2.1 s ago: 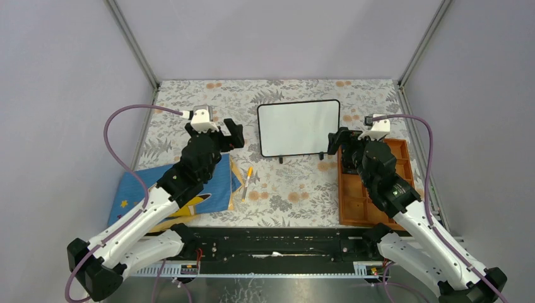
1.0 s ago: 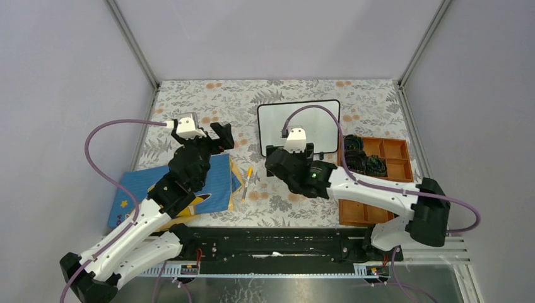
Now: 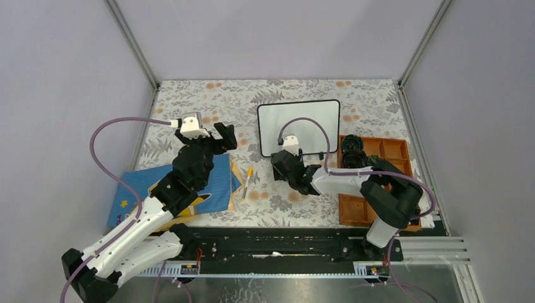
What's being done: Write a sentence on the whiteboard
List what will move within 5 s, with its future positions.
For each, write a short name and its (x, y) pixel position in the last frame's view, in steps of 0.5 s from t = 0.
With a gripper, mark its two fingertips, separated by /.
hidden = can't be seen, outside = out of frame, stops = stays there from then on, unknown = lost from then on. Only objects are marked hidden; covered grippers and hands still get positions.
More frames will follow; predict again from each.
black-framed whiteboard: (298, 128) (298, 128) (295, 129) (292, 130) (290, 131) stops
white marker pen: (247, 183) (247, 183) (247, 183) (247, 183) (247, 183) (247, 183) (247, 183) (247, 183) (247, 183) (249, 183) (264, 188)
robot's right gripper: (278, 168)/(292, 166) (277, 160)/(288, 158) (278, 159)/(283, 158) (278, 160)/(281, 159) (271, 164)/(274, 163) (264, 167)/(276, 165) (255, 173)/(270, 170) (240, 174)/(252, 172) (242, 178)/(252, 177) (247, 181)/(253, 180) (272, 191)/(275, 189)

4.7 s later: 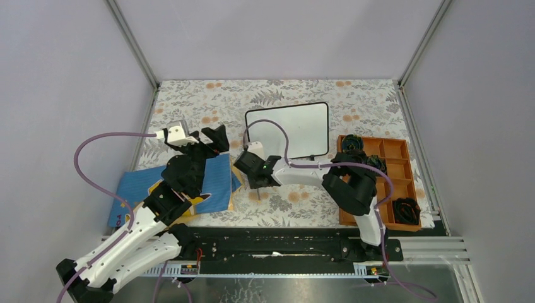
white marker pen: (257, 184) (270, 190) (278, 195) (278, 195) (279, 195) (279, 195) (283, 197) (287, 184) (290, 177) stops
robot's left gripper: (201, 131)/(224, 126) (202, 131)/(226, 126) (204, 132)/(228, 127) (205, 132)/(229, 127) (205, 132)/(229, 127) (205, 132)/(229, 127) (205, 132)/(229, 127) (232, 131)/(254, 134) (268, 139)/(282, 148) (285, 150)/(293, 158) (288, 156)/(292, 160)
robot's right gripper: (255, 183)/(259, 182) (271, 191)/(281, 186) (273, 190)/(289, 184) (270, 194)/(283, 189) (271, 194)/(281, 190) (275, 193)/(280, 191) (278, 192)/(278, 192) (283, 177)/(283, 177) (290, 173)/(290, 173) (288, 171)/(288, 171) (287, 170)/(287, 170)

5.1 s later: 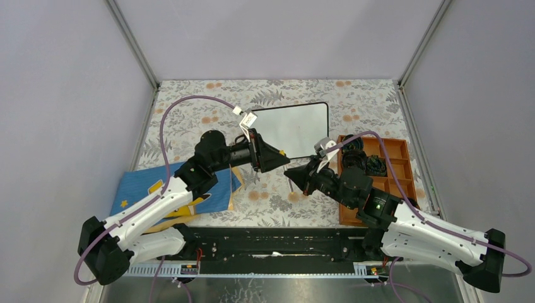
white marker pen: (288, 174) (287, 175) (279, 174) (276, 177) (275, 178) (277, 181) (278, 180) (297, 178) (318, 176) (321, 178) (322, 179)
yellow marker cap: (283, 157) (283, 157) (273, 157) (269, 160) (267, 160) (266, 161) (263, 155) (258, 165) (254, 176) hidden (260, 198)
robot's left gripper: (288, 157)/(291, 160) (288, 159)/(288, 159) (278, 156)/(278, 156) (274, 159)/(274, 159) (272, 160)/(272, 160) (270, 159)/(270, 159) (267, 154)/(267, 154) (257, 139)/(257, 139) (258, 172)/(258, 172) (261, 196)/(261, 196) (262, 197)/(262, 197)
robot's right gripper: (286, 170)/(286, 170) (283, 173)/(287, 170) (273, 179)/(281, 169) (269, 178)/(273, 170) (267, 174)/(268, 172) (268, 175)/(268, 175) (271, 177)/(271, 177) (282, 178)/(282, 178) (314, 168)/(314, 168) (318, 171)/(318, 171) (319, 172)/(319, 172)

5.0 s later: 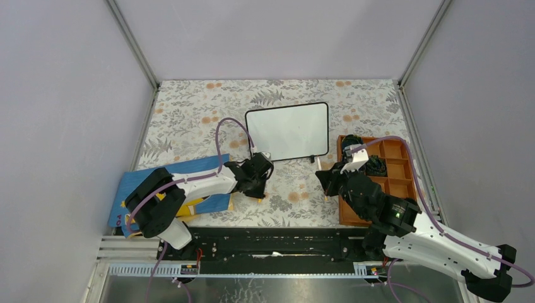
white marker pen: (322, 179) (322, 179) (322, 179) (318, 180) (309, 183) (301, 188) (293, 193) (286, 187) (278, 167) (273, 149) (270, 139)
robot's left gripper: (262, 197)/(263, 197) (261, 196)/(265, 197) (260, 195)/(266, 196) (260, 182)/(274, 184) (261, 157)/(272, 164) (278, 166)/(280, 181) (279, 173)/(279, 180) (278, 178)/(278, 178) (267, 162)/(267, 162) (252, 134)/(252, 134) (246, 130)/(246, 130)
robot's right gripper: (319, 172)/(319, 172) (319, 172)/(319, 172) (319, 172)/(319, 172) (318, 172)/(318, 172) (295, 178)/(295, 178) (280, 186)/(280, 186) (277, 188)/(277, 188) (276, 188)/(276, 188) (270, 189)/(276, 168) (265, 160)/(272, 146) (266, 139)/(268, 132)

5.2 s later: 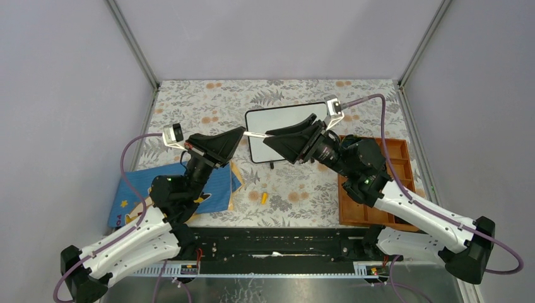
white marker pen: (267, 136) (267, 136) (267, 135) (267, 135) (268, 135) (268, 136) (269, 136) (270, 137) (283, 133) (307, 133) (317, 140)
robot's left gripper: (244, 128)/(244, 128) (243, 127)/(243, 127) (244, 126)/(244, 126) (242, 126)/(242, 126) (245, 127)/(245, 127) (246, 127)/(246, 127) (246, 127)/(246, 127) (245, 127)/(245, 127) (244, 131)/(242, 131) (225, 118)/(249, 120) (228, 115)/(245, 114)
robot's right gripper: (265, 138)/(266, 132) (261, 135)/(262, 131) (260, 134)/(261, 131) (261, 132)/(262, 129) (261, 131)/(262, 129) (261, 133)/(262, 131) (261, 133)/(262, 131) (262, 132)/(263, 131) (275, 132)/(276, 131) (314, 128)/(316, 128) (315, 133)/(317, 133)

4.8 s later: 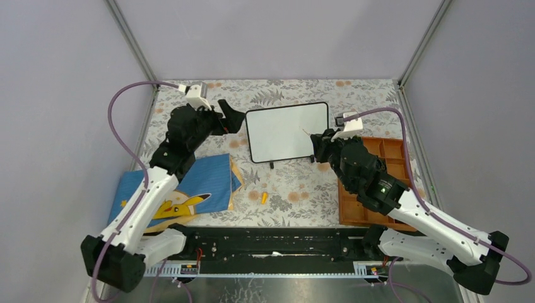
white marker pen: (318, 141) (317, 139) (309, 140) (307, 139) (304, 137) (291, 139) (289, 144) (282, 144) (275, 140) (272, 138) (272, 136)
robot's left gripper: (225, 115)/(245, 114) (231, 111)/(244, 109) (220, 106)/(234, 100) (222, 105)/(233, 98) (220, 108)/(235, 100) (230, 119)/(243, 115) (240, 121)/(249, 121) (244, 128)/(252, 127) (248, 131)/(253, 131) stops
robot's right gripper: (313, 135)/(315, 135) (313, 134)/(316, 133) (305, 135)/(308, 134) (302, 135)/(305, 135) (301, 132)/(303, 132) (286, 133)/(288, 132) (285, 139)/(287, 138) (279, 140)/(281, 139) (271, 136)/(273, 135) (269, 134)/(271, 133) (267, 132)/(269, 132)

